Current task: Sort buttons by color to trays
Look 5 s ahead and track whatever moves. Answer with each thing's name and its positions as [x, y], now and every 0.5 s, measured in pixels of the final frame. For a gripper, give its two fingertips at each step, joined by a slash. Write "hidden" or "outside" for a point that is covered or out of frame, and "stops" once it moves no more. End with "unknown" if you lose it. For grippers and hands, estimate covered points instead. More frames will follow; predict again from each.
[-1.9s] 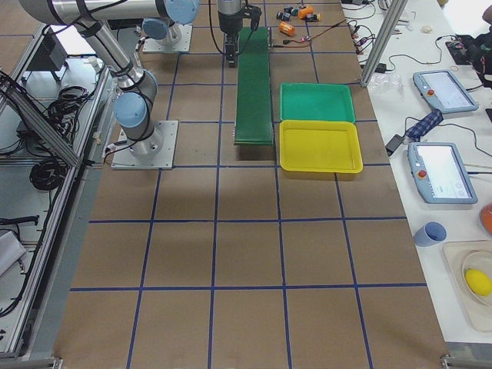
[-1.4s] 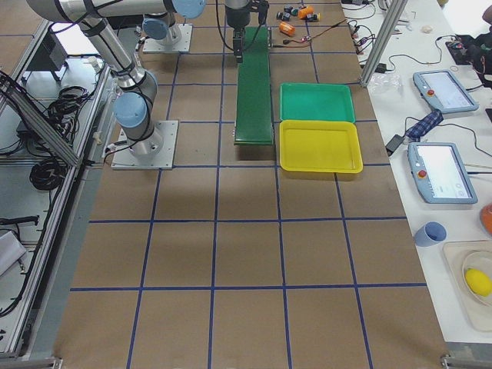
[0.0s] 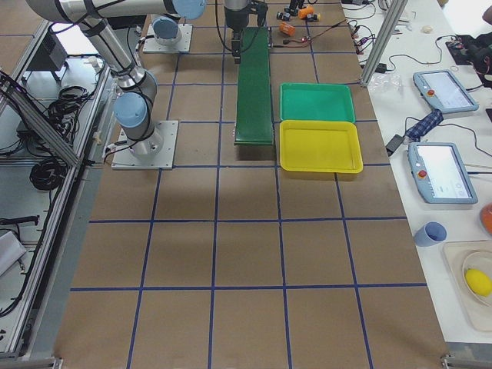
orange cylinder with white print: [287, 28] [287, 26] [288, 24] [288, 21] [276, 19] [264, 18] [261, 24] [257, 30] [255, 34] [255, 36] [255, 38]
robot's left gripper: [299, 11]/[292, 17] [297, 22]/[289, 27] [291, 29]/[284, 32] [290, 22]/[285, 24] [277, 17]/[270, 18] [267, 20]/[259, 20] [260, 29]/[252, 29] [258, 34]/[250, 34] [266, 23]/[250, 25] [287, 5]/[274, 8] [303, 2]/[295, 8]

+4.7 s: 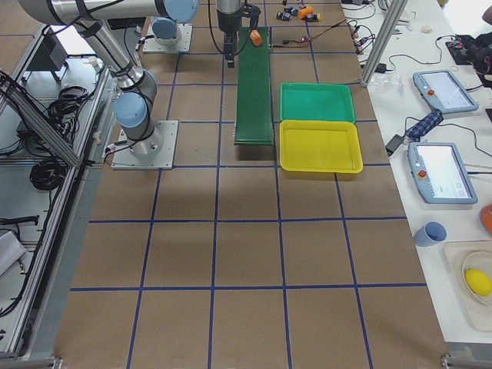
orange cylinder with white print: [255, 37] [255, 39] [255, 41] [255, 43] [255, 45] [255, 47] [255, 49] [255, 51] [255, 53] [255, 55] [255, 57]
yellow push button: [313, 17] [313, 17] [313, 17] [313, 17] [313, 17] [313, 17] [304, 16] [292, 15] [281, 14] [271, 19] [262, 24]
robot's left gripper: [297, 2]/[286, 7] [304, 5]/[300, 12] [308, 11]/[309, 19] [314, 14]/[315, 22] [313, 16]/[313, 24] [311, 17]/[311, 23] [310, 16]/[311, 20] [300, 12]/[299, 15] [278, 15]/[276, 17] [264, 20]/[262, 24] [256, 25]/[253, 28]

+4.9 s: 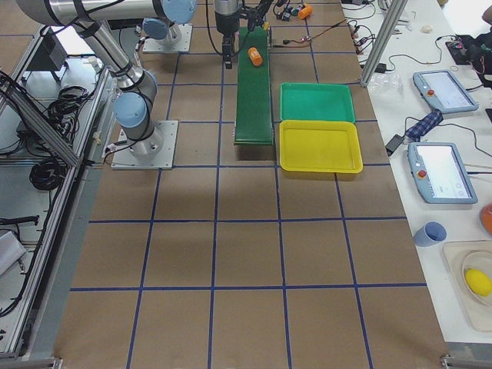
orange cylinder with white print: [255, 57] [255, 59] [255, 61] [255, 64] [255, 66] [255, 68] [255, 71] [255, 73] [255, 76] [255, 79] [255, 81]
yellow push button: [262, 23] [260, 27] [259, 30] [257, 34] [255, 38] [254, 40] [254, 42] [255, 45] [255, 47] [255, 49] [255, 51]
robot's left gripper: [258, 24]/[255, 27] [256, 28]/[251, 30] [257, 30]/[252, 32] [257, 34]/[251, 35] [264, 25]/[251, 28] [285, 1]/[275, 7] outside/[292, 5] [307, 4]/[299, 9] [310, 8]/[302, 13] [310, 9]/[302, 15] [309, 12]/[302, 17]

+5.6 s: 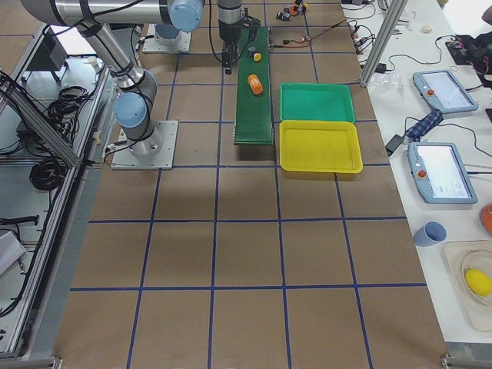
orange cylinder with white print: [255, 84] [255, 87] [255, 89] [255, 92] [255, 94] [255, 97] [255, 100] [256, 103] [256, 106] [256, 109] [256, 111]
yellow push button: [254, 54] [255, 56] [255, 59] [255, 61] [255, 63] [255, 66] [255, 68] [255, 70] [255, 73] [255, 75] [255, 78]
robot's left gripper: [298, 7]/[295, 12] [273, 10]/[273, 16] [261, 18]/[260, 25] [257, 25]/[256, 34] [253, 29]/[252, 38] [255, 30]/[254, 39] [257, 29]/[257, 38] [261, 23]/[262, 32] [276, 7]/[276, 16] [287, 7]/[284, 14] [289, 12]/[285, 19]
robot's right gripper: [234, 59]/[229, 74] [236, 60]/[228, 74] [243, 63]/[234, 76] [247, 64]/[237, 78] [247, 65]/[237, 78] [247, 65]/[237, 79] [245, 68]/[235, 81] [244, 70]/[234, 82] stops

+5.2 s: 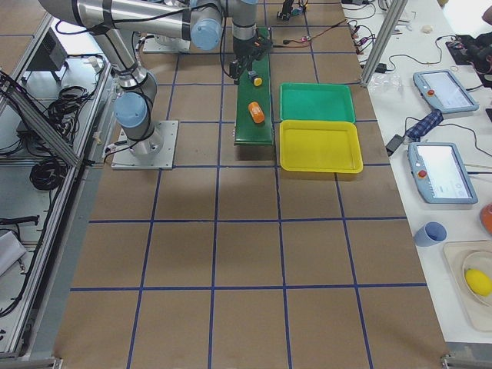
orange cylinder with white print: [256, 112] [256, 115] [256, 118] [256, 121] [256, 124] [257, 126] [258, 129] [260, 132] [263, 140] [267, 157] [273, 167]
yellow push button: [255, 78] [255, 81] [255, 83] [255, 86] [255, 89] [257, 91] [262, 92] [267, 93] [276, 101] [291, 120] [300, 138]
green push button: [283, 15] [280, 15] [277, 15] hidden hidden hidden hidden hidden hidden [253, 45] [253, 47]
dark push button: [291, 11] [291, 11] [291, 11] [291, 11] [291, 11] [291, 11] [291, 11] [291, 11] [291, 11] [290, 10] [280, 9]
robot's left gripper: [289, 14]/[284, 21] [288, 18]/[284, 23] [282, 17]/[281, 20] [270, 23]/[268, 26] [259, 30]/[258, 34] [267, 16]/[267, 25] [284, 1]/[280, 8] outside/[285, 5] [292, 8]/[285, 13] [289, 12]/[286, 14] [280, 8]/[278, 10]
robot's right gripper: [249, 72]/[237, 84] [260, 72]/[245, 83] [267, 73]/[252, 84] [265, 79]/[251, 87] [264, 84]/[250, 92] [262, 87]/[248, 94] [257, 91]/[248, 96] [259, 91]/[253, 94] [277, 94]/[272, 99] [292, 117]/[290, 124] [300, 138]/[300, 145]

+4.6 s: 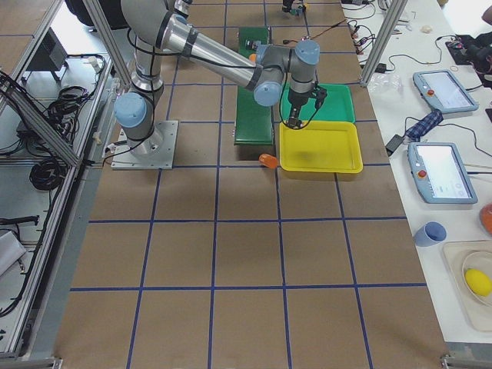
orange cylinder with white print: [268, 161] [275, 169] stops
yellow push button: [294, 125] [302, 142] [302, 151] [302, 156] stops
plain orange cylinder: [254, 62] [254, 65] [254, 68] [254, 70] [254, 73] [254, 76] [254, 79] [254, 81] [254, 84] [254, 87] [254, 89]
green push button: [253, 45] [253, 47] [253, 49] [253, 52] hidden hidden hidden [254, 62] [254, 63] [254, 66] [254, 68]
dark push button: [290, 10] [278, 9] [268, 20] [260, 29] hidden hidden hidden hidden hidden hidden hidden
robot's left gripper: [288, 11]/[285, 13] [277, 10]/[275, 12] [262, 20]/[262, 23] [259, 30]/[258, 34] [256, 30]/[256, 39] [262, 22]/[262, 31] [279, 4]/[280, 13] outside/[300, 4] outside/[309, 3] [305, 4]/[308, 11] [304, 9]/[307, 15]
robot's right gripper: [295, 123]/[293, 129] [300, 141]/[300, 148] [302, 145]/[302, 155] [295, 132]/[295, 148] [273, 97]/[272, 114] [255, 76]/[253, 92] [253, 73]/[251, 89] [249, 71]/[248, 87] [246, 67]/[246, 82] stops

